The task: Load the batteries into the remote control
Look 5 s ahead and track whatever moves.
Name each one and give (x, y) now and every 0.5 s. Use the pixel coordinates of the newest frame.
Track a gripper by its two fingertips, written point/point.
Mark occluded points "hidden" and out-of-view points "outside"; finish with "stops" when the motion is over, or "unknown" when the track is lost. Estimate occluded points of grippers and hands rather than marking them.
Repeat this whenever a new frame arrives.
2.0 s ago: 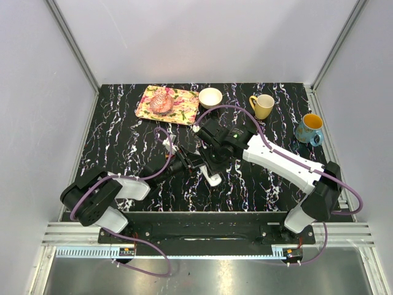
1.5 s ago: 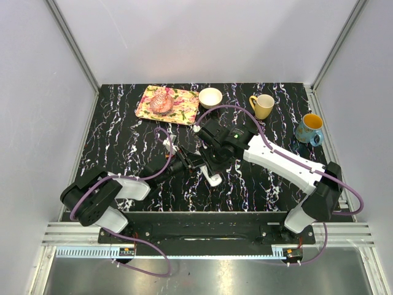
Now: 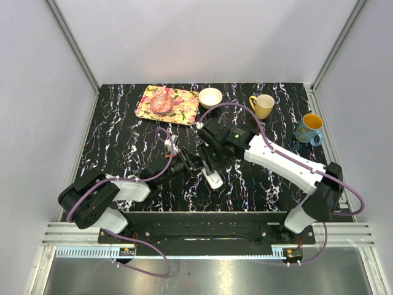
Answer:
robot's right gripper: (208, 173)/(220, 168) (206, 171)/(220, 166) (206, 171)/(220, 166) (206, 170)/(220, 165) (206, 171)/(220, 165) (205, 171)/(220, 165) (201, 171)/(218, 165) (210, 164)/(225, 165) (206, 170)/(217, 170) (207, 177)/(216, 177) (207, 179)/(216, 180)

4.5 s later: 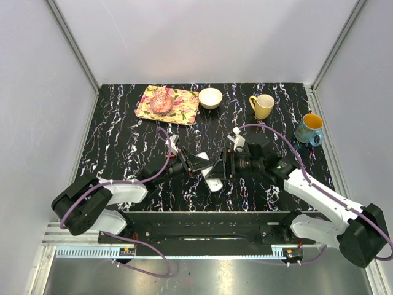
white remote control: (209, 172) (209, 172) (209, 172) (209, 170) (209, 170) (210, 170) (210, 170) (210, 171) (211, 174) (223, 162) (234, 149)
robot's left gripper: (213, 165)/(213, 163) (213, 165)/(213, 163) (213, 164)/(213, 163) (213, 163)/(213, 161) (213, 162)/(213, 161) (213, 162)/(213, 160) (214, 163)/(213, 161) (213, 163)/(213, 162) (212, 163)/(212, 160) (175, 154)/(181, 145) (156, 171)/(169, 161)
robot's right gripper: (207, 177)/(216, 177) (207, 180)/(216, 180) (207, 179)/(217, 180) (206, 178)/(214, 179) (207, 178)/(213, 179) (206, 177)/(213, 178) (209, 172)/(214, 174) (211, 178)/(213, 179) (211, 180)/(213, 181) (230, 152)/(235, 152) (250, 153)/(255, 152)

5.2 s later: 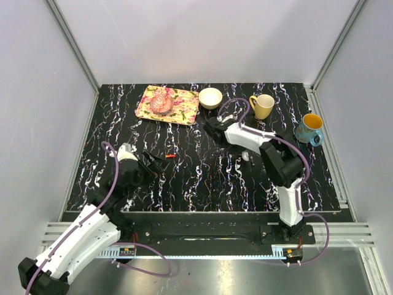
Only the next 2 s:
white remote control: (240, 143) (235, 143) (230, 144) (227, 146) hidden
robot's left gripper: (154, 172)/(168, 162) (153, 176)/(166, 165) (154, 177)/(167, 167) (154, 179)/(168, 168) (149, 178)/(165, 168)
robot's right gripper: (244, 151)/(248, 150) (239, 153)/(243, 151) (233, 156)/(242, 151) (226, 161)/(236, 155) (224, 156)/(241, 153)

